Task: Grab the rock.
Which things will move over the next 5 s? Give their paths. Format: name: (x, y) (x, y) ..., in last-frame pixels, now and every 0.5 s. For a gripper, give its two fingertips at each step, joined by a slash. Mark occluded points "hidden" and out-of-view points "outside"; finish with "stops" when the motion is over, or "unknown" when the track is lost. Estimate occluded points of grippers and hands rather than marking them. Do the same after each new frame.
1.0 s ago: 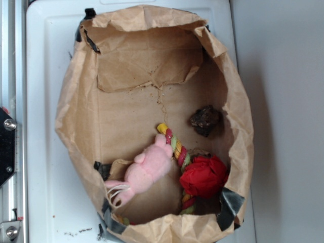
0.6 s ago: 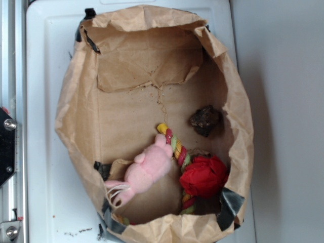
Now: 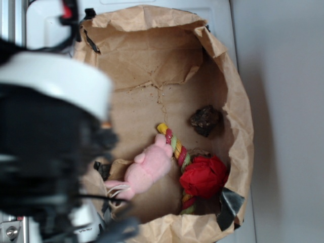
black robot gripper: (84, 215)/(76, 139) (150, 192)/(144, 117) (170, 175)/(166, 106) (180, 151)/(177, 89) (182, 146)/(180, 86) (184, 145)/(181, 86) (190, 141)/(187, 89) (200, 141)/(197, 93) (204, 144)/(199, 96) (202, 147)/(194, 98) (200, 149)/(190, 100)

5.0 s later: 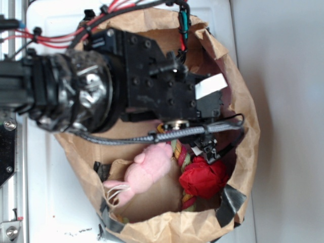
dark brown rock: hidden hidden hidden hidden hidden hidden hidden hidden (186, 134) (181, 107) (174, 90)
crumpled red cloth: (204, 176) (204, 180) (208, 186) (205, 182) (204, 179) (203, 179) (203, 180) (197, 190) (205, 193) stops
black robot gripper: (200, 149)/(190, 100) (202, 155)/(193, 105) (208, 159)/(194, 111) (211, 153)/(194, 110) (211, 149)/(195, 113) (207, 149)/(195, 119) (200, 153)/(194, 127) (194, 159)/(190, 132) (191, 151)/(183, 120) (185, 128)/(178, 91) (176, 112)/(172, 72)

